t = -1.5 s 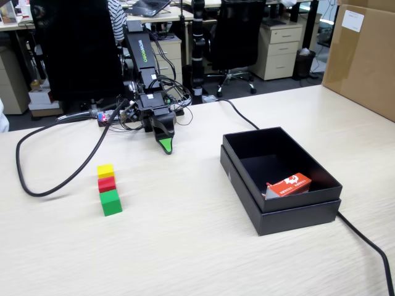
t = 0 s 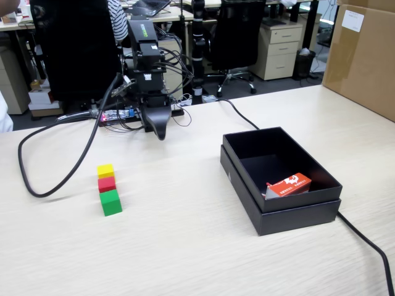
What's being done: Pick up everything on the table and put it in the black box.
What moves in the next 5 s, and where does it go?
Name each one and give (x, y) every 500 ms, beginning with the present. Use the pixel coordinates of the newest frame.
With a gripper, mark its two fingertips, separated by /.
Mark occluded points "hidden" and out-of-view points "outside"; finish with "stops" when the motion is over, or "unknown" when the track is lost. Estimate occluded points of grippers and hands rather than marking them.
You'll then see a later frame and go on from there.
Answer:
yellow cube: (106, 173) (106, 173) (106, 173) (108, 171) (109, 169) (110, 163) (110, 157) (224, 91) (262, 126) (265, 144) (269, 163)
black robot gripper: (162, 140)/(160, 137) (134, 154)/(136, 146) (106, 167)/(111, 155) (103, 174)/(109, 163) (101, 178)/(107, 168) (101, 172)/(107, 163) (101, 167)/(107, 158) (226, 98)/(214, 103) (268, 133)/(252, 134) (272, 142)/(253, 144) (275, 152)/(254, 153)

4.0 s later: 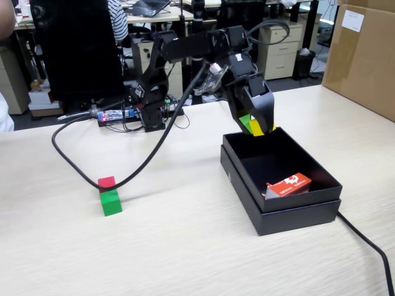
yellow cube: (262, 126) (265, 144) (269, 163) (271, 174) stops
red cube: (107, 186) (107, 186) (107, 186) (108, 186) (108, 186) (108, 186) (108, 186) (108, 186) (110, 184) (142, 160) (182, 131)
black robot gripper: (268, 133)/(252, 134) (272, 142)/(253, 144) (275, 152)/(254, 153) (280, 144)/(254, 149) (244, 125)/(222, 132) (157, 140)/(152, 137) (110, 168)/(115, 156) (94, 186)/(102, 171) (102, 192)/(108, 179) (139, 169)/(139, 161) (184, 138)/(176, 136)

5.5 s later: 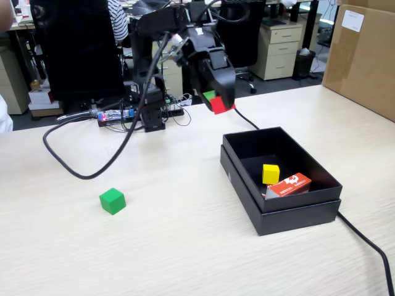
yellow cube: (271, 174) (271, 174) (271, 174) (273, 175) (281, 177) stops
red cube: (222, 102) (252, 130) (254, 145) (255, 149) (260, 160) stops
green cube: (113, 201) (113, 201) (112, 201) (111, 201) (113, 201) (113, 201) (113, 201) (113, 201) (113, 201) (123, 192) (139, 176)
black robot gripper: (229, 107)/(214, 111) (263, 135)/(246, 134) (265, 150)/(248, 145) (267, 150)/(248, 146) (270, 134)/(241, 138) (213, 115)/(194, 124) (132, 164)/(132, 154) (111, 194)/(115, 179) (114, 209)/(115, 192) (126, 205)/(125, 188) (143, 189)/(140, 175)

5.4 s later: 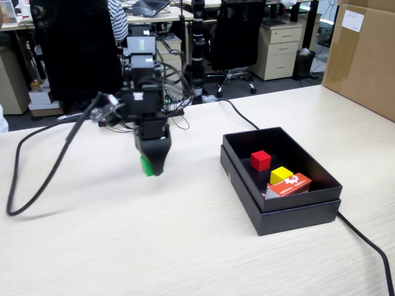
green cube: (152, 163) (198, 161) (244, 158) (253, 168) (259, 174) stops
black robot gripper: (157, 176)/(152, 164) (206, 170)/(196, 160) (256, 165)/(240, 157) (264, 169)/(247, 162) (256, 148)/(232, 149) (179, 121)/(171, 130) (172, 135)/(167, 140) (165, 150)/(163, 150) (162, 156)/(162, 154) stops

